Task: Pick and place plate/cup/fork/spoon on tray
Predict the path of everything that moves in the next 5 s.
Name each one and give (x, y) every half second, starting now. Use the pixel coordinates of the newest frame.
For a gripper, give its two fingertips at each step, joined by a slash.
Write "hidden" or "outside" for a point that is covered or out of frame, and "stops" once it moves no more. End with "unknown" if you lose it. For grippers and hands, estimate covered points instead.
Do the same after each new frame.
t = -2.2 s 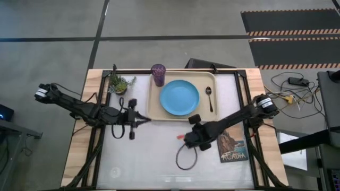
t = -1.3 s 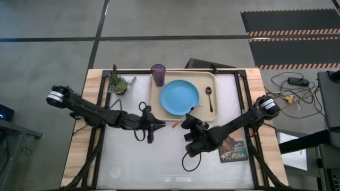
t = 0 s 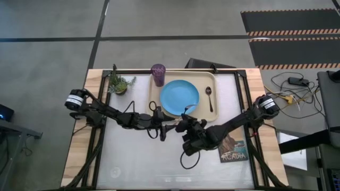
fork with orange handle: (182, 115) (181, 115) (181, 116) (180, 114) (176, 109) (172, 104) (169, 102) (168, 102) stops
robot's left gripper: (175, 120)/(177, 125) (175, 123)/(176, 124) (176, 124)/(176, 124) (176, 121)/(176, 121) (173, 116)/(173, 116) (169, 107)/(169, 107) (169, 104)/(169, 104) stops
robot's right gripper: (182, 115)/(182, 115) (181, 113)/(181, 113) (181, 114)/(179, 114) (180, 113)/(177, 113) (182, 109)/(180, 108) (184, 103)/(187, 99) (177, 105)/(178, 103) (171, 105)/(173, 102) (168, 98)/(172, 94) (169, 96)/(170, 96) (169, 97)/(169, 97)

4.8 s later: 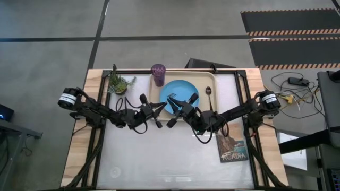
fork with orange handle: (167, 102) (168, 102) (178, 96) (197, 90) (203, 97) (206, 101) (203, 101) stops
robot's left gripper: (167, 103)/(167, 103) (166, 102)/(167, 103) (165, 101)/(167, 105) (164, 100)/(167, 105) (162, 99)/(165, 103) (155, 96)/(158, 100) (149, 94)/(152, 98) (148, 94)/(151, 98) (148, 94)/(151, 98) (149, 96)/(152, 100) (143, 119)/(142, 122)
robot's right gripper: (169, 97)/(169, 97) (169, 97)/(169, 97) (177, 90)/(177, 90) (195, 81)/(195, 81) (204, 93)/(204, 93) (204, 98)/(204, 98) (201, 97)/(202, 97) (201, 98)/(201, 98) (200, 95)/(202, 95) (197, 99)/(198, 98) (198, 118)/(197, 115)

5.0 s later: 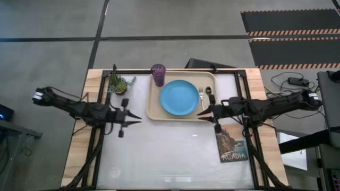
robot's left gripper: (143, 119)/(142, 122) (131, 116)/(131, 116) (132, 118)/(132, 118) (132, 113)/(132, 113) (134, 115)/(134, 115) (135, 116)/(135, 116) (136, 117)/(136, 117) (137, 118)/(137, 118) stops
robot's right gripper: (198, 118)/(197, 115) (212, 121)/(211, 119) (219, 122)/(218, 120) stops

